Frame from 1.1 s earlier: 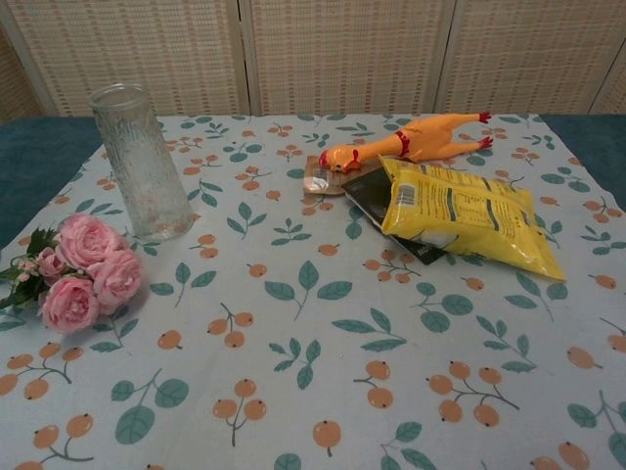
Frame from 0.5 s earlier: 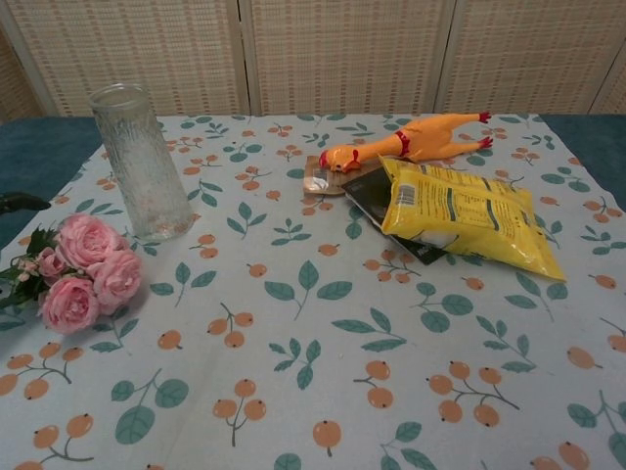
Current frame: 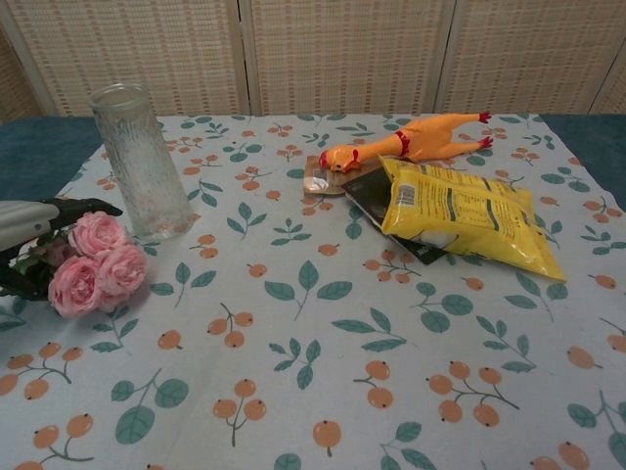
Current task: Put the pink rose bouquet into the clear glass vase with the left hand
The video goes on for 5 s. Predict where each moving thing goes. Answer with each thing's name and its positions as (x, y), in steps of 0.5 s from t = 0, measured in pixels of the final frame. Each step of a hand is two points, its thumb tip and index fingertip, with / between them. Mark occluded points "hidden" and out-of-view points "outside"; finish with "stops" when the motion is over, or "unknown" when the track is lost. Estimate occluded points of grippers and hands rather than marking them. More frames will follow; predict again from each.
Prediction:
pink rose bouquet: (72, 264) (66, 272) (51, 225) (9, 47) (48, 21) (86, 29) (103, 54) (120, 65) (119, 68) (117, 71) (115, 71)
left robot hand: (43, 296)/(122, 212) (54, 292)/(109, 233) (34, 240)/(77, 180) outside outside outside (103, 2)/(88, 0) (145, 40)/(117, 22) (131, 70)/(111, 28) (103, 103)/(93, 32) (51, 132)/(57, 40)

